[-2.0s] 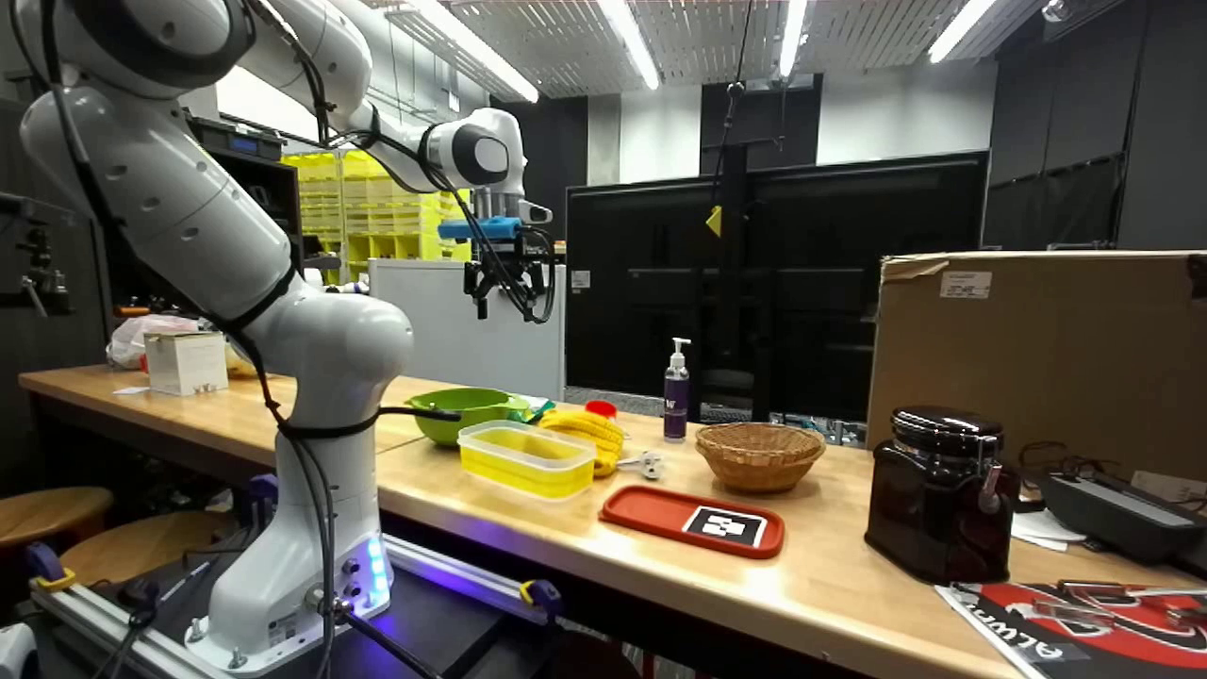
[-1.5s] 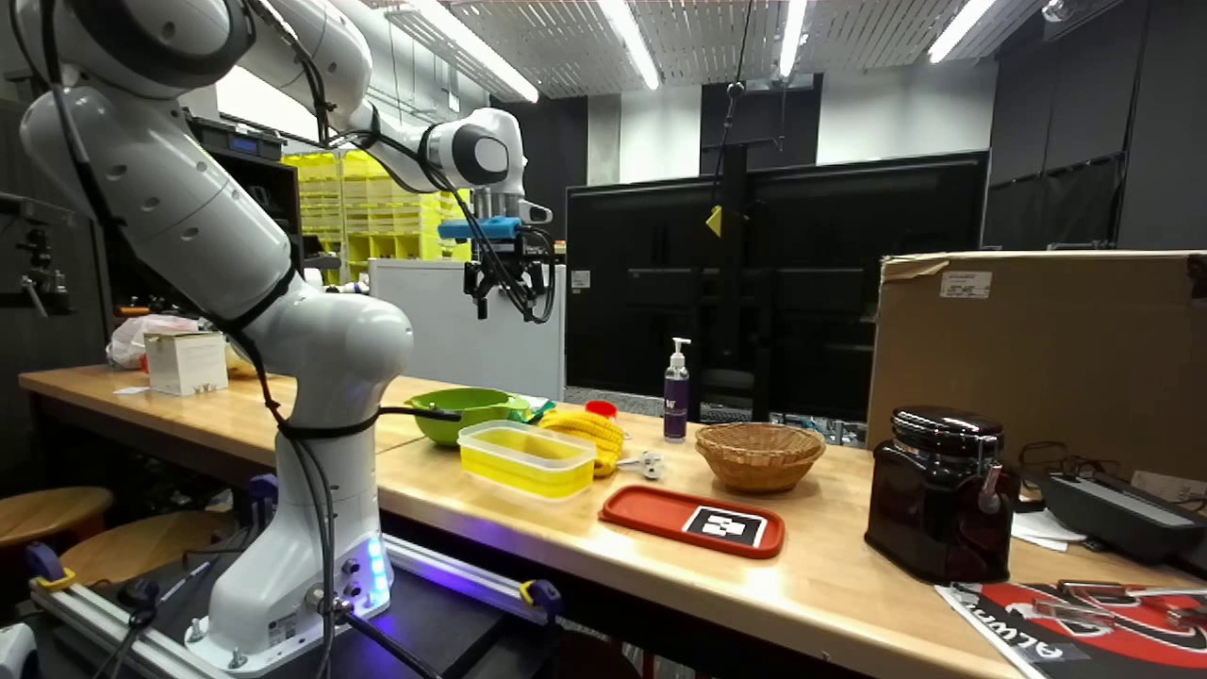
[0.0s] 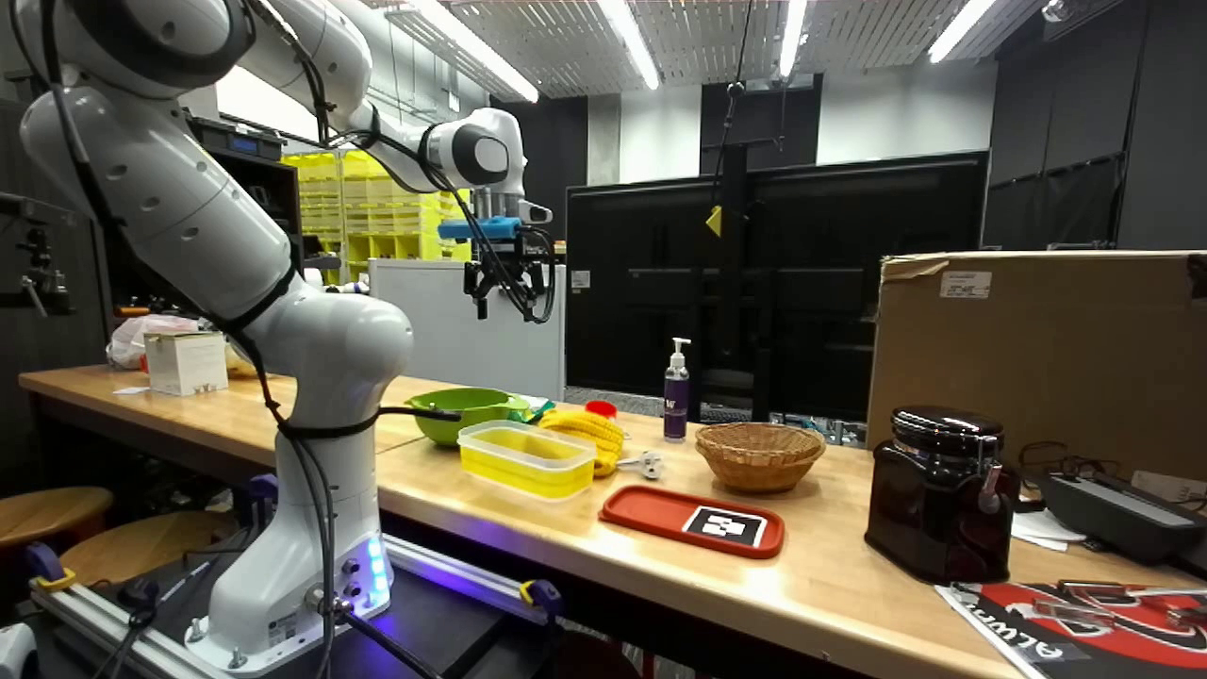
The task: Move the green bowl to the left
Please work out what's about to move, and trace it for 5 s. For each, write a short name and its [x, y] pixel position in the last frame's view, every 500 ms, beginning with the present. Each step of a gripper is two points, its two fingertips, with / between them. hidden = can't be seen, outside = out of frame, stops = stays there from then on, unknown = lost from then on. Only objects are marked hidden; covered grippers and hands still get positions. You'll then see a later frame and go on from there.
gripper: [526, 321]/[485, 319] [522, 333]/[481, 329] [510, 360]/[472, 349] [510, 383]/[476, 369] [512, 402]/[480, 389] [512, 411]/[480, 398] [514, 414]/[482, 401] [517, 414]/[485, 401] [510, 422]/[482, 406] [503, 426]/[487, 416] [498, 420]/[495, 418]

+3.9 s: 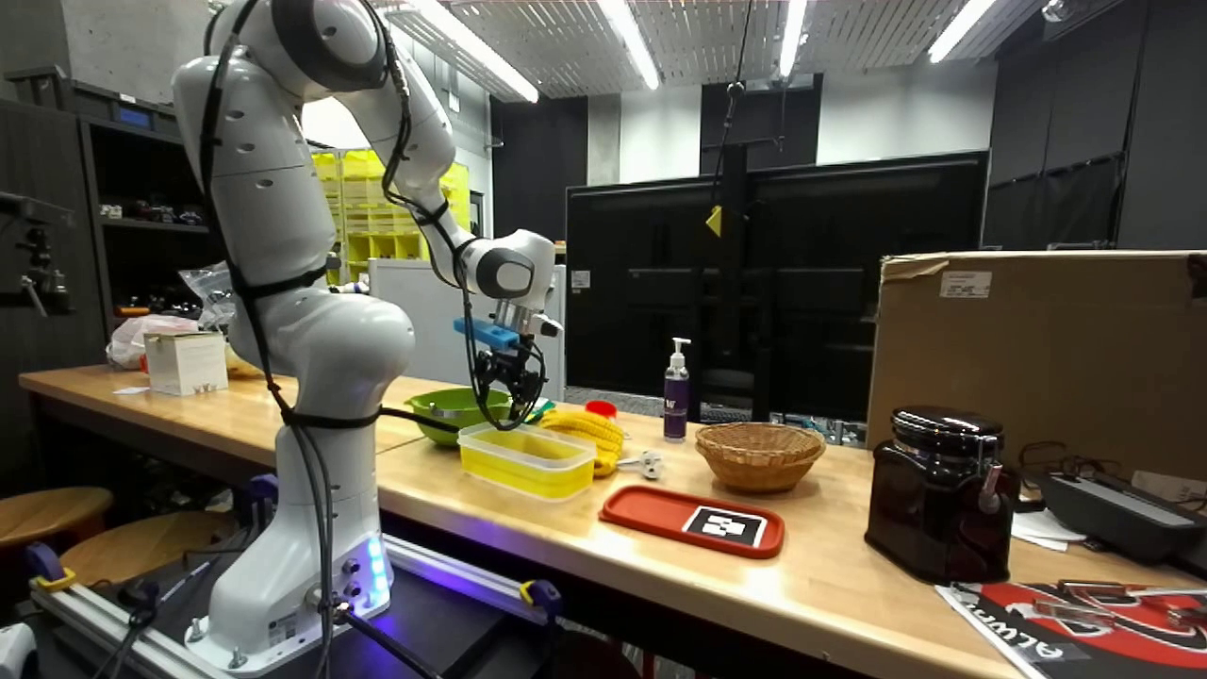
green bowl: [460, 417] [459, 414] [457, 411] [456, 407] [456, 395] [452, 382] [443, 369] [438, 361] [434, 360] [426, 364] [419, 370]
gripper: [512, 420]/[482, 404] [506, 426]/[484, 413] [499, 421]/[494, 418] [494, 415]/[491, 414] [495, 402]/[492, 400] [494, 387]/[492, 386] [483, 373]/[480, 372] [479, 360]/[476, 359] [475, 361]/[472, 360] [467, 367]/[464, 366] [453, 375]/[450, 374]

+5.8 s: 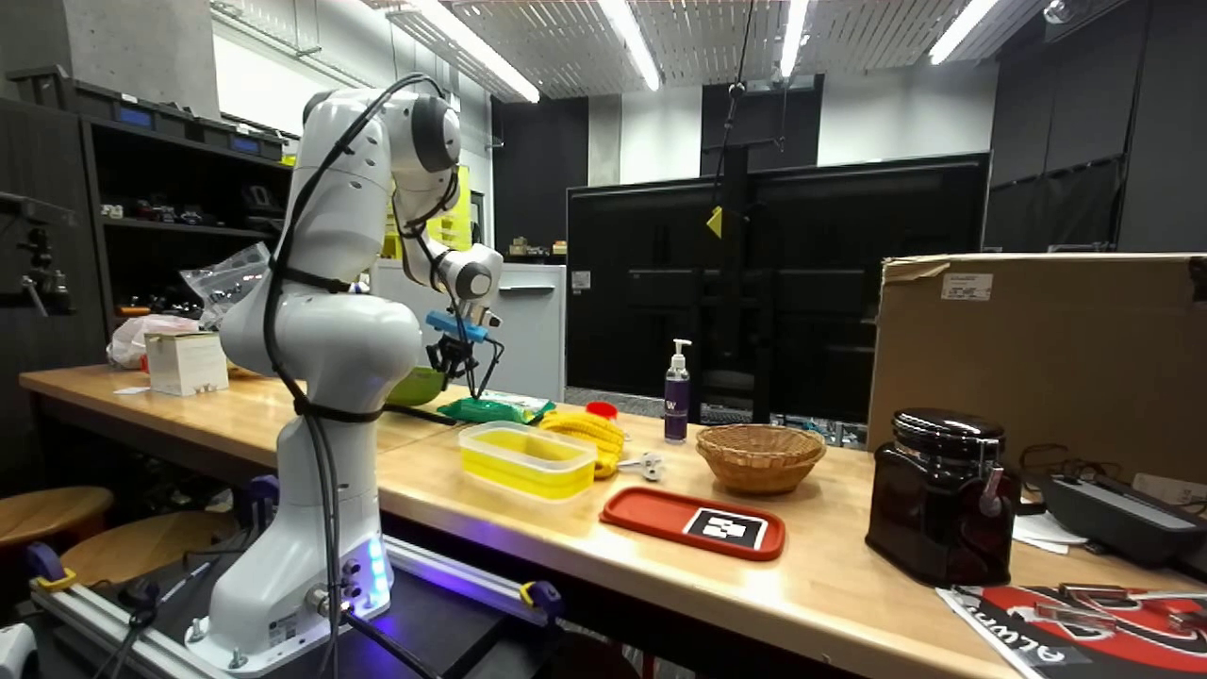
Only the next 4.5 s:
gripper: [443, 389]/[440, 388] [453, 387]/[450, 387] [456, 390]/[451, 389] [464, 393]/[443, 387] [468, 384]/[436, 376] [467, 362]/[434, 355] [495, 338]/[463, 335] [537, 333]/[507, 333] [583, 327]/[555, 325] [646, 320]/[614, 315]

